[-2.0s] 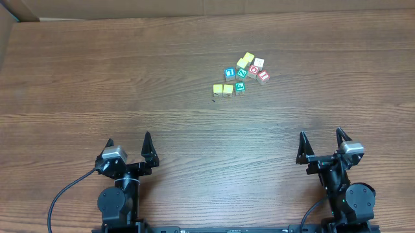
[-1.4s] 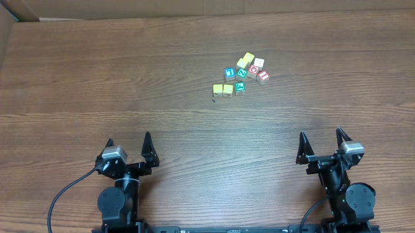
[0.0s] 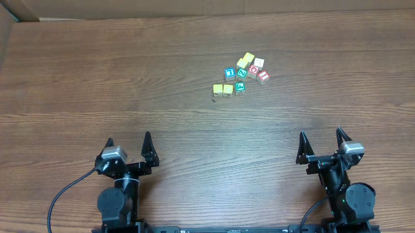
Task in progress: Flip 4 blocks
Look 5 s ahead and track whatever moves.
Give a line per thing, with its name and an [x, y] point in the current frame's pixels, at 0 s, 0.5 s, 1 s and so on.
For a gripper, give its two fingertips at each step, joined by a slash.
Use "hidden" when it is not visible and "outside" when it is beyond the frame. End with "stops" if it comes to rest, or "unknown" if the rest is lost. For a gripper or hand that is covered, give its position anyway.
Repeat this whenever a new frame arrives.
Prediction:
robot's left gripper: [115, 140]/[147, 134] [119, 139]/[151, 135] [128, 143]/[161, 144] [113, 116]/[151, 116] [119, 93]/[153, 89] [139, 103]/[155, 99] [139, 105]/[156, 100] [135, 104]/[165, 96] stops
robot's right gripper: [301, 133]/[335, 129] [303, 132]/[337, 129] [302, 134]/[335, 131] [316, 118]/[354, 115] [293, 89]/[329, 91] [268, 95]/[283, 98] [241, 92]/[262, 92] [236, 85]/[258, 86] [235, 84]/[252, 84] [235, 83]/[250, 83] [236, 86]/[251, 86]

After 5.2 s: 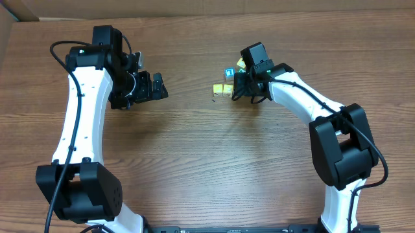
robot's right gripper: [236, 87]/[251, 87] [234, 89]/[251, 89] [234, 90]/[250, 89] [233, 91]/[246, 90] [229, 89]/[245, 88] [230, 86]/[246, 85] [223, 56]/[240, 55] [231, 79]/[242, 78] [233, 88]/[245, 87] stops

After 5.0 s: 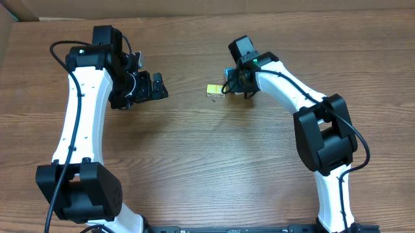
green letter block: [239, 89] [243, 102] [248, 116] [247, 127] [245, 133] [248, 137] [248, 140] [249, 143] stops
robot's right gripper: [233, 86]/[245, 85] [238, 89]/[246, 88] [247, 111]/[255, 110] [241, 129]/[248, 128] [240, 130]/[248, 129] [237, 131]/[254, 130] [241, 134]/[258, 133] [248, 124]/[248, 124] [265, 123]/[265, 123] [264, 147]/[264, 147] [260, 141]/[260, 141]

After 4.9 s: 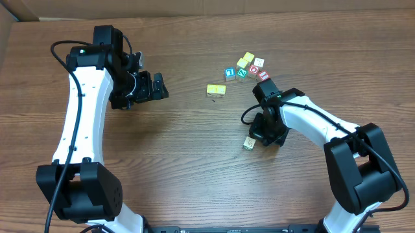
robot's right gripper: [260, 141]/[260, 141] [258, 136]/[258, 136] [264, 139]/[264, 140] [255, 142]/[255, 142] [261, 140]/[263, 141] [239, 74]/[261, 81] [212, 77]/[234, 79] [207, 78]/[233, 79] [196, 84]/[224, 83] [211, 73]/[211, 73] [222, 81]/[222, 81]

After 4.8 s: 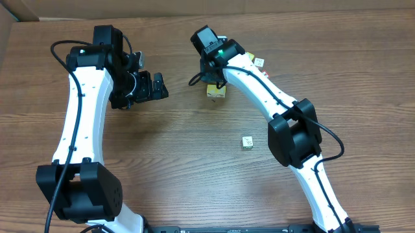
yellow block: [220, 91] [218, 101] [215, 108] [209, 108] [209, 108] [209, 108] [210, 109] [210, 111] [212, 116] stops
robot's right gripper: [218, 75]/[218, 75] [225, 93]/[225, 93] [221, 106]/[224, 106] [211, 102]/[229, 102] [203, 109]/[219, 106] [200, 103]/[216, 101] [203, 97]/[212, 96] [209, 103]/[214, 102] [204, 102]/[227, 99] [205, 114]/[227, 113] [207, 116]/[219, 116]

